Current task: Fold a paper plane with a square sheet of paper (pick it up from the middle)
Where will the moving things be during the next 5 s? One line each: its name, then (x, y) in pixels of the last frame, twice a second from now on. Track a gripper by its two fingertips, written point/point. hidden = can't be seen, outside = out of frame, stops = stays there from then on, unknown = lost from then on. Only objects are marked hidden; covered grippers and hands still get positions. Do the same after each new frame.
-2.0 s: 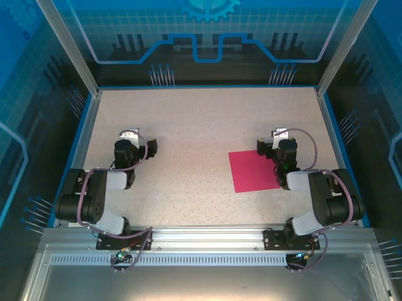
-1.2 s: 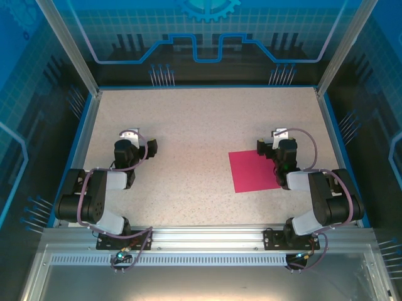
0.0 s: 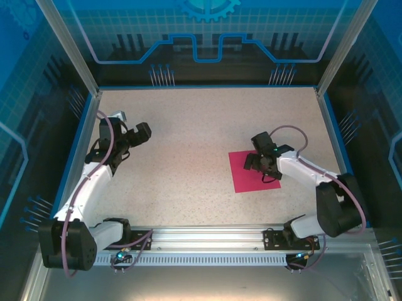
red square paper sheet: (254, 170) (251, 169) (233, 166) (219, 164) (219, 164) (219, 164) (215, 163) (205, 161) (203, 164) (205, 166) (205, 167)
robot's left gripper: (125, 136)/(145, 128) (128, 136)/(147, 129) (128, 138)/(148, 130) (128, 139)/(148, 131) (128, 138)/(148, 130) (128, 139)/(148, 131) (131, 141)/(150, 132) (155, 146)/(169, 138) (180, 155)/(189, 149) (191, 158)/(194, 156) (197, 159)/(197, 158)
robot's right gripper: (251, 166)/(272, 172) (242, 169)/(263, 175) (209, 165)/(230, 164) (206, 163)/(225, 156) (208, 166)/(227, 158) (209, 166)/(225, 158) (209, 165)/(214, 163) (198, 153)/(200, 154) (203, 161)/(206, 162) (205, 164)/(208, 164) (205, 165)/(208, 165)

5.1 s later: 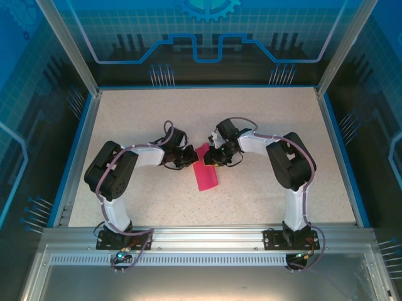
robot's left gripper: (197, 161)/(197, 161) (198, 161)/(198, 161) (198, 161)/(198, 161) (195, 157)/(199, 154) (186, 156)/(191, 152) (186, 156)/(191, 153) (187, 157)/(192, 153) (189, 158)/(194, 155) (191, 159)/(195, 157) stops

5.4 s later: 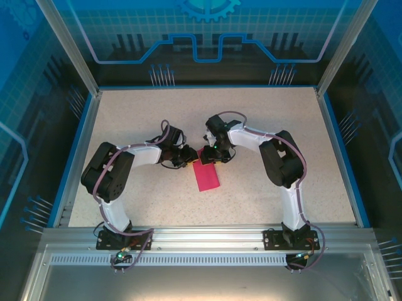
robot's right gripper: (205, 165)/(213, 164) (205, 165)/(213, 164) (205, 164)/(213, 164) (205, 163)/(215, 162) (202, 159)/(206, 159) (208, 166)/(211, 167) (210, 172)/(212, 172) (212, 178)/(213, 178) (214, 184)/(214, 184) (215, 180)/(215, 180) (206, 161)/(206, 161)

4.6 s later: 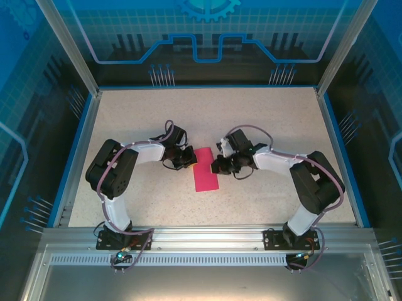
robot's left gripper: (195, 164)/(195, 164) (195, 164)/(195, 164) (196, 164)/(196, 164) (196, 164)/(196, 164) (196, 164)/(196, 164) (196, 164)/(196, 164) (196, 165)/(196, 165) (205, 155)/(207, 153) (212, 155)/(212, 155) stops
robot's right gripper: (212, 172)/(212, 172) (207, 161)/(207, 161) (207, 157)/(207, 157) (207, 153)/(207, 153) (207, 150)/(207, 150) (211, 148)/(212, 148) (214, 168)/(214, 168) (214, 170)/(214, 170) (214, 170)/(214, 170) (213, 170)/(213, 170) (217, 180)/(217, 180)

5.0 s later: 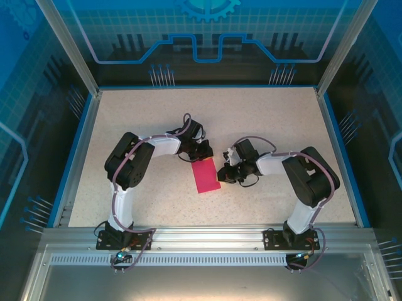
red square paper sheet: (205, 171) (205, 171) (205, 171) (205, 171) (205, 172) (207, 177) stops
robot's left gripper: (211, 157)/(211, 156) (211, 157)/(211, 157) (211, 157)/(211, 157) (211, 157)/(211, 157) (210, 155)/(210, 155) (206, 147)/(206, 147) (213, 156)/(214, 155) (214, 164)/(214, 164) stops
robot's right gripper: (217, 181)/(217, 181) (221, 191)/(221, 191) (216, 171)/(216, 171) (211, 173)/(211, 173) (212, 175)/(212, 175) (214, 181)/(214, 181) (214, 181)/(214, 181) (214, 181)/(214, 181) (215, 182)/(215, 182) (215, 182)/(215, 182) (218, 186)/(218, 186)

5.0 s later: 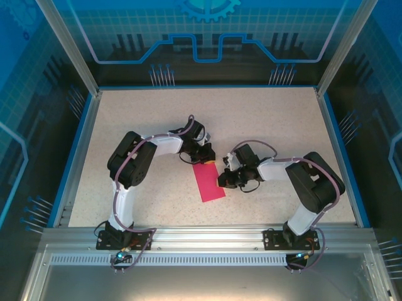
robot's left gripper: (213, 161)/(213, 161) (213, 161)/(214, 160) (208, 151)/(210, 150) (201, 145)/(206, 143) (169, 151)/(181, 144) (160, 165)/(173, 157) (169, 178)/(181, 170) (180, 183)/(192, 176) (188, 187)/(200, 180) (195, 193)/(208, 187) (195, 190)/(206, 184)
robot's right gripper: (218, 186)/(218, 186) (222, 192)/(222, 192) (224, 196)/(224, 196) (223, 186)/(227, 187) (203, 179)/(213, 174) (204, 177)/(214, 174) (209, 167)/(220, 168) (210, 156)/(220, 156) (214, 159)/(223, 159) (216, 158)/(224, 160) (210, 160)/(220, 159)

